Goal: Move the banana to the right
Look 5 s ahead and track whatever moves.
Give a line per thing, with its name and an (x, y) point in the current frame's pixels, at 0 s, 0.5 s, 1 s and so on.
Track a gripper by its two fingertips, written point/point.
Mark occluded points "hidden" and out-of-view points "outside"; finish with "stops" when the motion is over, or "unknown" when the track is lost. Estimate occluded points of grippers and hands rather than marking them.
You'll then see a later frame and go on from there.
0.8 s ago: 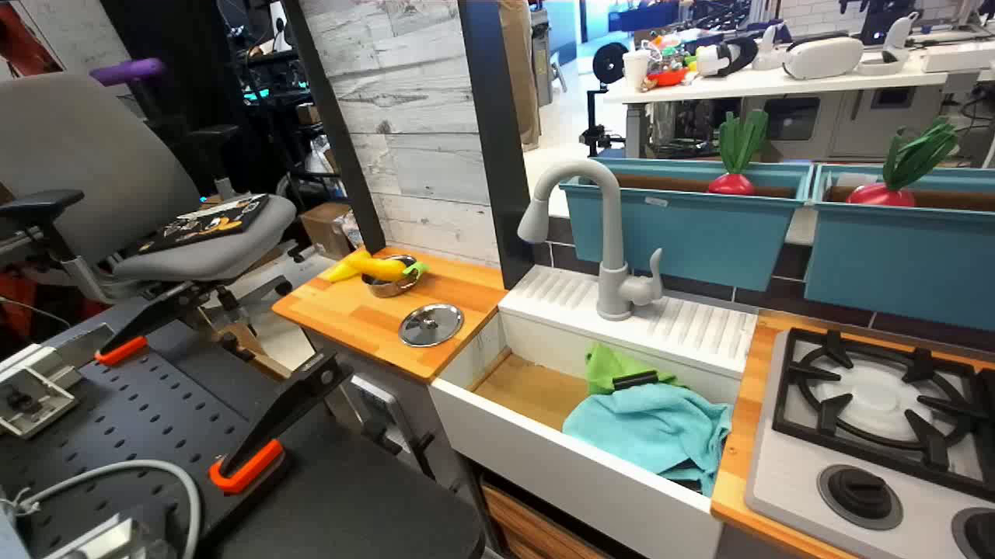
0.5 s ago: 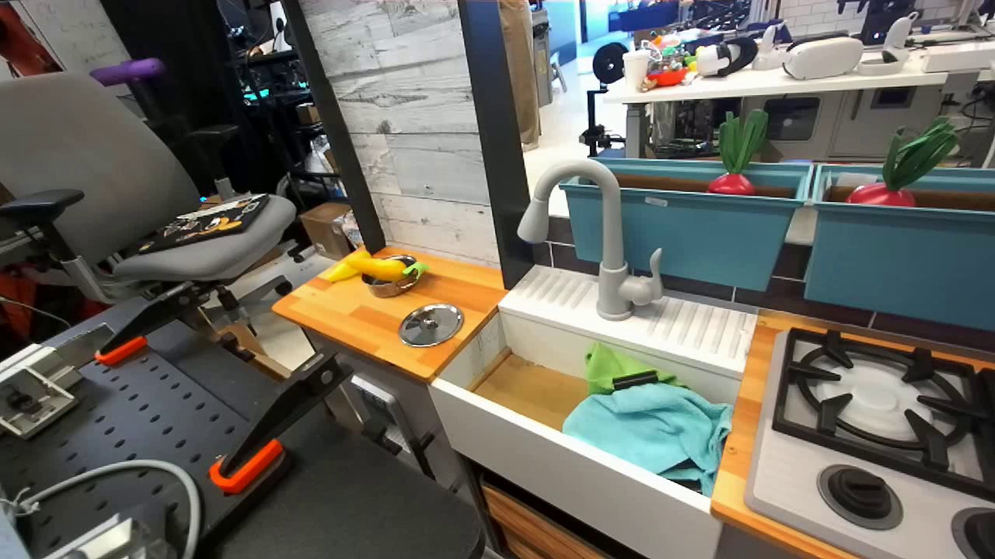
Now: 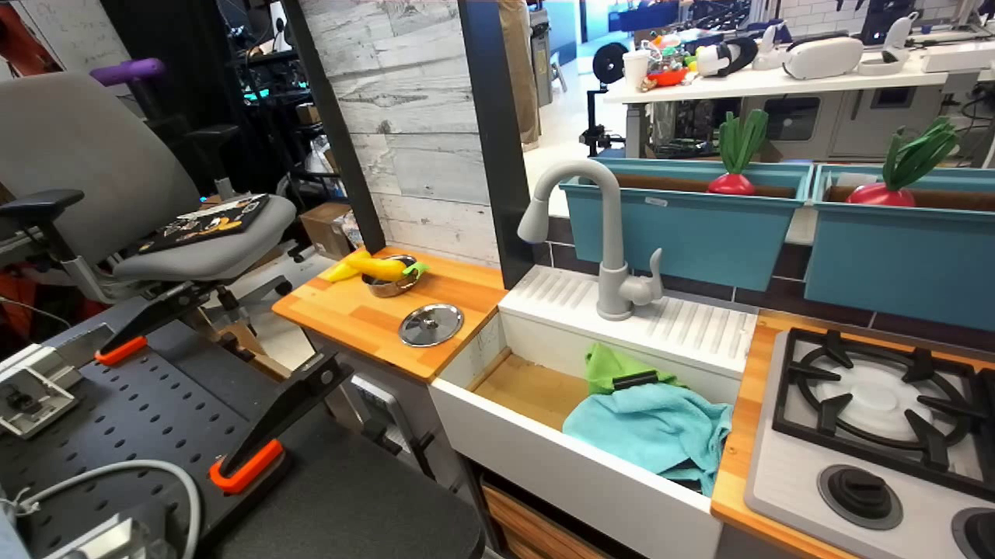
gripper: outside outside outside (190, 29)/(149, 29) (204, 39)/(162, 38) (214, 107)/(178, 95) (267, 217)/(240, 197) (302, 261)/(278, 239) (325, 254)/(302, 233) (338, 266)/(317, 245) (350, 275)/(337, 261)

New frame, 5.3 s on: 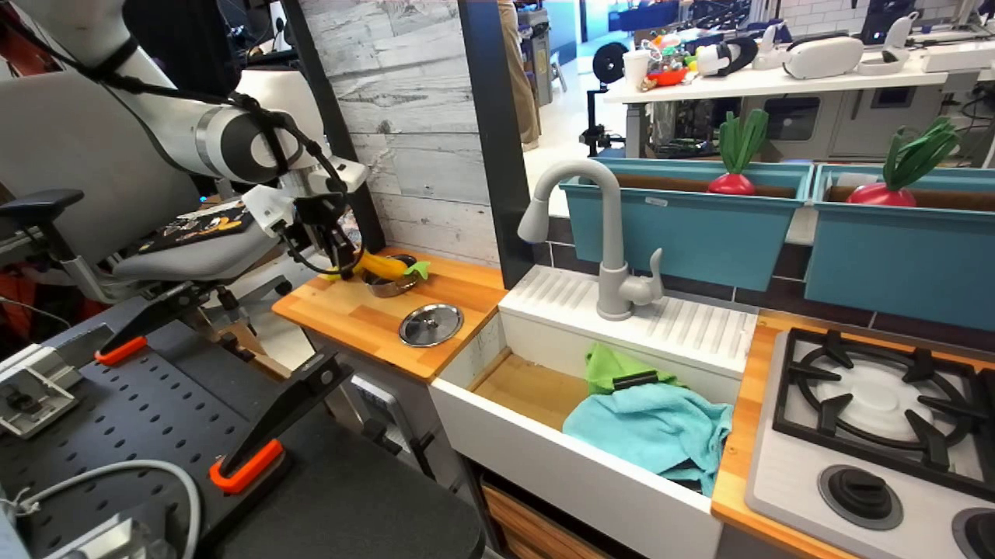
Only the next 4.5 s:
yellow toy banana: (342, 266) (327, 268) (315, 228) (346, 193) (399, 208) (426, 242) (447, 263) (461, 274) (466, 281) (468, 285)
gripper: (347, 276)/(342, 271) (323, 277)/(320, 274) (312, 234)/(308, 232) (345, 204)/(342, 202) (398, 221)/(395, 218) (416, 257)/(414, 252) (438, 280)/(436, 274) (453, 290)/(452, 285) (460, 297)/(458, 290) (458, 303)/(452, 276)

